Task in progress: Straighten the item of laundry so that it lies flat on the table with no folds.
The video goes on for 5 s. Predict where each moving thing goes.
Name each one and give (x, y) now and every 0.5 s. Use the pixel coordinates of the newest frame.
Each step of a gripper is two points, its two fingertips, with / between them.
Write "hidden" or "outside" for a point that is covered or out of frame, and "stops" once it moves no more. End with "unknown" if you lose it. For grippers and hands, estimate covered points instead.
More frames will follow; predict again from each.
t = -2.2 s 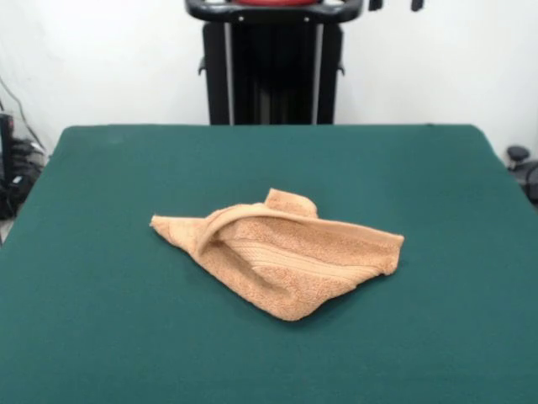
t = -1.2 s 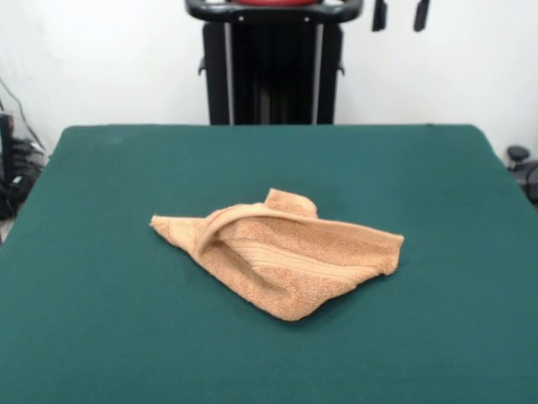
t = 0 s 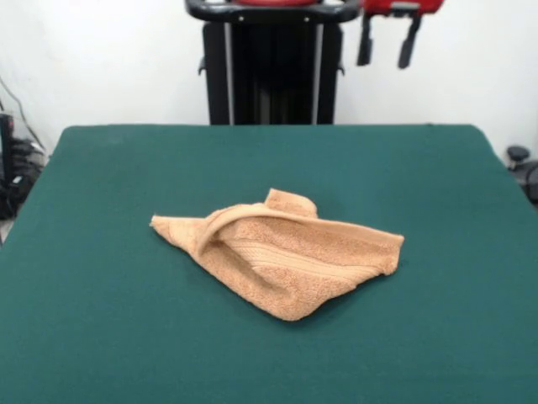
gripper: (399, 71)/(369, 70) (367, 98)/(336, 96) (359, 112)/(329, 110) (356, 119)/(327, 117) (346, 129)/(317, 126) (340, 128)/(311, 126) (342, 124)/(310, 121) (327, 152)/(291, 148) (308, 182)/(271, 177) (306, 192)/(267, 187) (310, 214)/(271, 209)

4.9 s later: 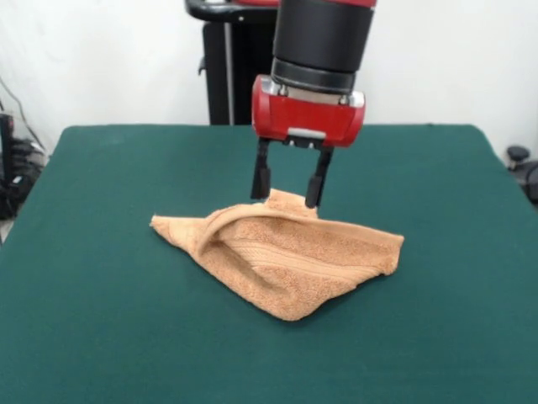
gripper: (311, 205)/(271, 200) (306, 229)/(269, 225) (300, 241)/(265, 238) (300, 232)/(268, 227) (299, 223)/(267, 216) (290, 226)/(258, 219) (284, 225)/(253, 217) (291, 210)/(262, 197) (278, 205)/(249, 190) (244, 224)/(213, 207) (248, 239)/(214, 221)

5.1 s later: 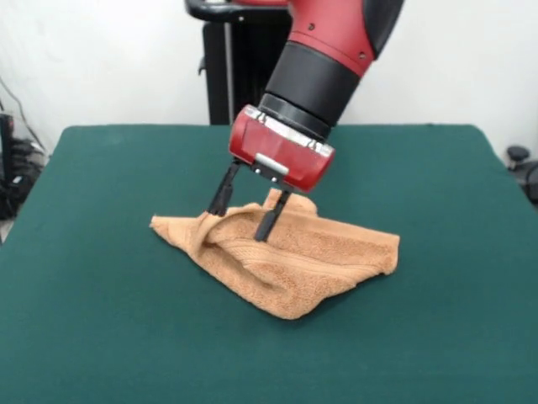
gripper: (255, 240)/(222, 222) (283, 253)/(250, 235) (274, 247)/(245, 229) (262, 227)/(235, 209) (255, 224)/(228, 205) (246, 219)/(219, 199) (240, 227)/(214, 207) (233, 228)/(208, 208) (234, 231)/(209, 210) (230, 230)/(213, 217) (226, 225)/(226, 225)

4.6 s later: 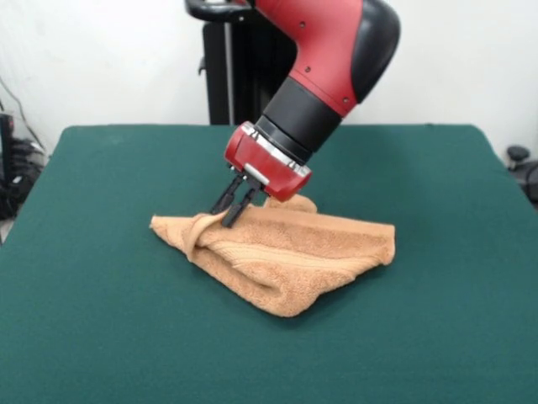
orange towel: (276, 249) (279, 252) (284, 251) (283, 241) (288, 224) (299, 191) (312, 163) (306, 147) (283, 134) (269, 124) (268, 116)
gripper: (229, 230)/(214, 218) (227, 225)/(227, 225) (243, 221)/(243, 221) (242, 202)/(242, 202) (262, 171)/(262, 171) (311, 124)/(311, 124) (348, 88)/(348, 88) (335, 61)/(335, 61) (281, 47)/(281, 47) (252, 31)/(252, 31) (260, 24)/(260, 24)

